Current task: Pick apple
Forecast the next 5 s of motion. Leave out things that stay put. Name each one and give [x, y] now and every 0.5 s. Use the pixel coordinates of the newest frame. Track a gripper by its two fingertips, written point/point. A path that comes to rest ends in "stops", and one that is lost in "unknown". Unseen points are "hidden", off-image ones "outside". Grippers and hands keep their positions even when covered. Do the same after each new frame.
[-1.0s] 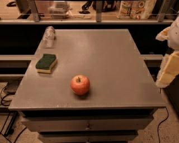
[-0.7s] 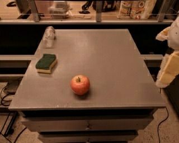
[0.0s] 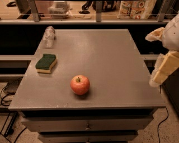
red apple: [80, 85] [80, 85] [80, 85] [80, 85] [80, 85] [80, 85] [80, 85] [80, 85] [80, 85] [85, 74] [90, 64]
robot gripper: [146, 39]/[152, 85] [129, 40]/[138, 85] [127, 39]/[136, 84] [112, 47]/[123, 90] [92, 54]/[103, 95] [76, 61]/[86, 102] [70, 66]/[80, 105] [73, 70]/[81, 107] [77, 73]/[81, 103] [81, 64]/[86, 90] [85, 54]/[90, 77]

